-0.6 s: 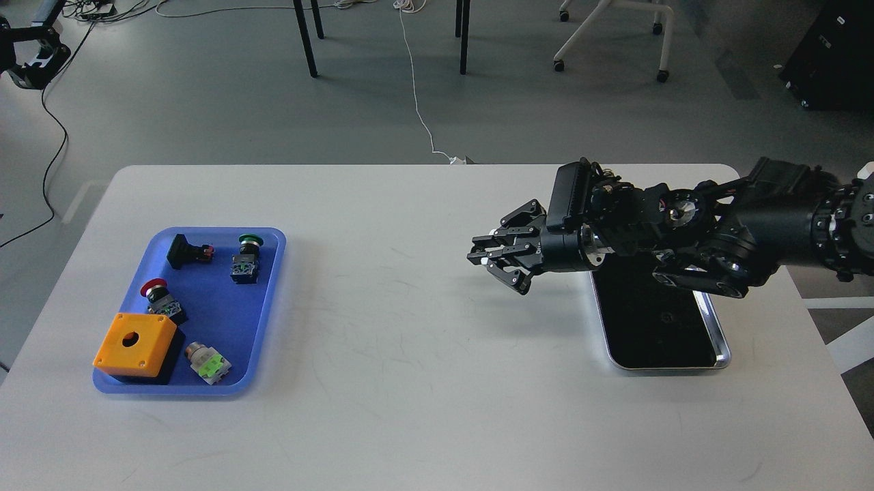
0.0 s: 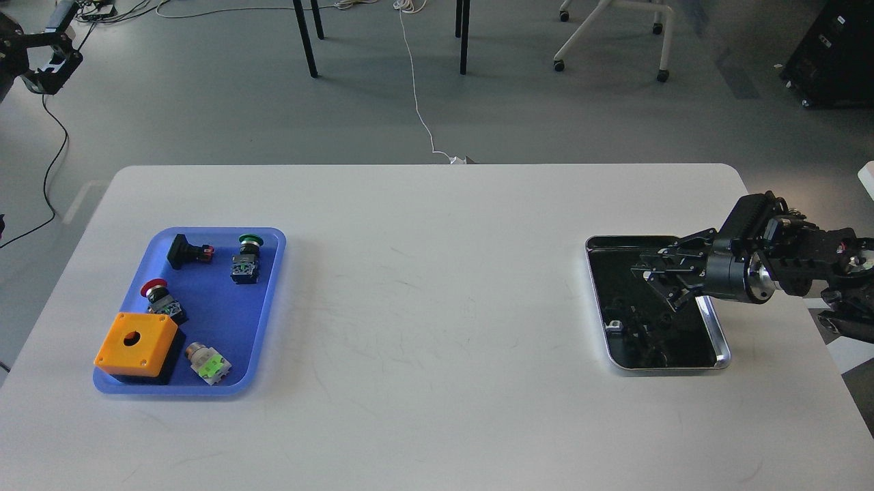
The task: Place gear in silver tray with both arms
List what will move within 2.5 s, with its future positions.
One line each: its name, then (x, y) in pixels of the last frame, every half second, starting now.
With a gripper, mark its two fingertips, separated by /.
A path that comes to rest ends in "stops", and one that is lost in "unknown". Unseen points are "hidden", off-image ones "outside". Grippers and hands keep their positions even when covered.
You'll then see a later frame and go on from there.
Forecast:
small black gear: (639, 267) (636, 278) (634, 288) stops
robot's left gripper: outside outside/(81, 9) outside/(79, 11) outside (131, 1)/(191, 54) (215, 33)/(271, 77)
robot's right gripper: (638, 270)/(644, 263) (630, 285)/(639, 272) (619, 295)/(648, 258) (641, 85)/(688, 71) outside (737, 8)/(687, 59)

